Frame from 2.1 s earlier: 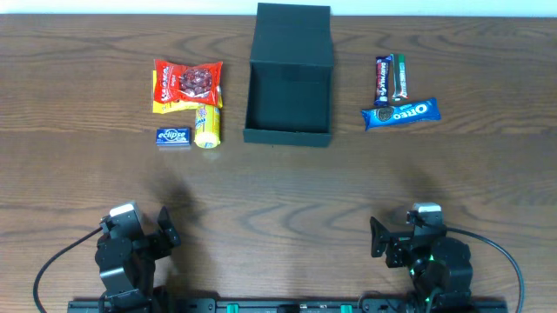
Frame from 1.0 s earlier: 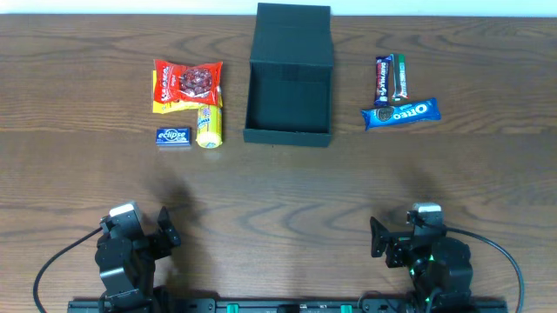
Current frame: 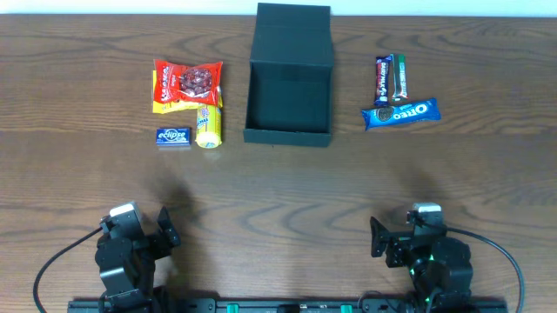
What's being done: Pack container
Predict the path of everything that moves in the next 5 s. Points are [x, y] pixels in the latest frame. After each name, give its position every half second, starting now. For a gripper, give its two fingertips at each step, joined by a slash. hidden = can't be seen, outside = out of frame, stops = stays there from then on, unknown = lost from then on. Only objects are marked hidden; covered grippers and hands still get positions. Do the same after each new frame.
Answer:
dark green box with open lid: [290, 76] [290, 76] [290, 76] [290, 76] [292, 82] [295, 105] [296, 118] [291, 123] stops
robot's right gripper: [373, 220]/[415, 216] [356, 207]/[382, 205] [337, 165]/[369, 160] [324, 104]/[352, 102] [332, 122]/[332, 122] [343, 152]/[343, 152] [339, 168]/[339, 168] [333, 174]/[333, 174] [320, 175]/[345, 176] [327, 89]/[372, 92] [351, 67]/[399, 72]

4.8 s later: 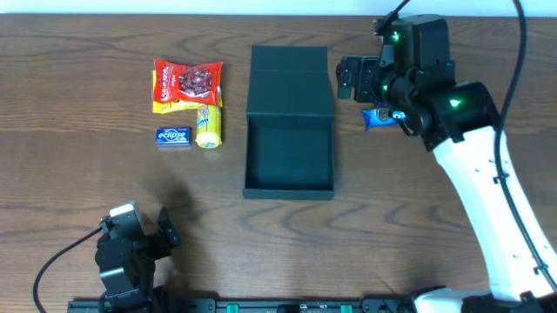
blue Oreo pack: [401, 114] [401, 114] [401, 114] [401, 114] [401, 115] [407, 107] [423, 73] [362, 70] [315, 117] [282, 143] [268, 154]
robot's right gripper: [339, 69]/[388, 69] [379, 88]/[407, 111] [375, 99]/[391, 128] [377, 106]/[389, 131] [378, 113]/[387, 132] [382, 124]/[390, 137] [400, 79]/[414, 90] [344, 90]/[362, 94] [303, 145]/[321, 142] [277, 166]/[294, 165] [257, 176]/[272, 177]

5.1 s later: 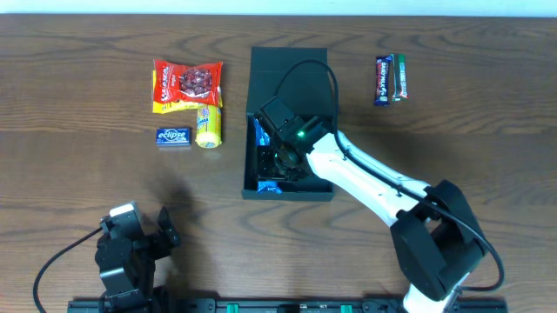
robot's right gripper: [256, 175]/[271, 176] [243, 171]/[277, 173] [275, 163]/[278, 163] [271, 169]/[271, 169] [265, 176]/[265, 176] [276, 156]/[276, 156] [271, 165]/[271, 165] [263, 170]/[263, 170] [301, 154]/[301, 154] [327, 155]/[327, 155] [314, 146]/[314, 146]

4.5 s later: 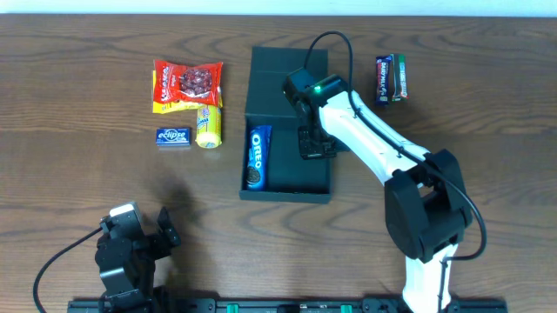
red candy bag: [188, 83] [188, 83] [188, 83] [188, 83] [188, 83] [188, 83] [188, 82] [188, 81] [189, 80] [182, 68] [228, 74]
robot's left gripper: [123, 224]/[164, 210] [123, 224]/[164, 210] [123, 224]/[164, 210] [161, 217]/[174, 193] [128, 153]/[146, 123] [172, 90]/[189, 52] [184, 95]/[194, 60] [187, 94]/[195, 60] [191, 91]/[196, 71] [183, 75]/[186, 67] [233, 66]/[236, 63]
robot's right gripper: [327, 155]/[327, 155] [314, 146]/[314, 146] [293, 119]/[338, 106] [296, 126]/[340, 110] [301, 107]/[345, 92] [317, 105]/[361, 95] [317, 106]/[361, 99] [317, 108]/[361, 102] [317, 109]/[361, 102] [326, 104]/[370, 99] [393, 86]/[437, 97]

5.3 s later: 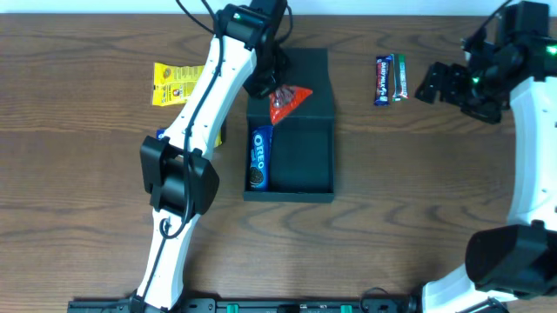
red candy bag: [278, 95] [286, 119] [293, 142] [301, 162] [304, 168] [302, 169] stops
robot's left gripper: [274, 90]/[276, 88] [282, 105]/[284, 104] [285, 139]/[286, 138] [297, 158]/[298, 157] [303, 164]/[303, 163] [303, 163]/[304, 162] [314, 160]/[328, 123] [210, 136]/[245, 110] [169, 131]/[209, 111] [174, 130]/[215, 114] [175, 133]/[216, 117]
robot's right gripper: [418, 94]/[461, 110] [429, 99]/[470, 118] [427, 100]/[467, 120] [426, 100]/[466, 120] [426, 100]/[466, 120] [426, 100]/[466, 120] [426, 101]/[466, 120] [394, 120]/[394, 120] [320, 177]/[320, 177] [302, 180]/[302, 180] [304, 166]/[304, 166]

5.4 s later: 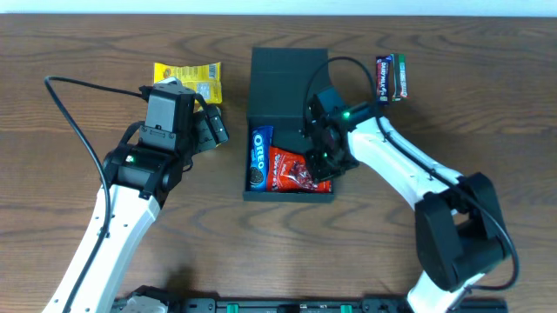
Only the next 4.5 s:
yellow candy bag: [187, 84] [187, 84] [187, 84] [187, 84] [187, 84] [187, 84] [187, 84] [187, 81] [183, 70] [181, 58]
robot's left gripper: [175, 133]/[216, 117] [174, 134]/[216, 118] [185, 103]/[209, 71] [175, 86]/[178, 46] [179, 92]/[183, 56] [187, 104]/[190, 70] [187, 104]/[190, 71] [190, 93]/[191, 80] [182, 72]/[183, 68] [202, 56]/[203, 54]
robot's right gripper: [318, 177]/[318, 177] [320, 174]/[320, 174] [310, 134]/[347, 126] [311, 135]/[351, 128] [311, 135]/[352, 132] [311, 136]/[352, 133] [312, 137]/[353, 134] [312, 139]/[354, 136] [334, 129]/[375, 132] [392, 126]/[433, 140]

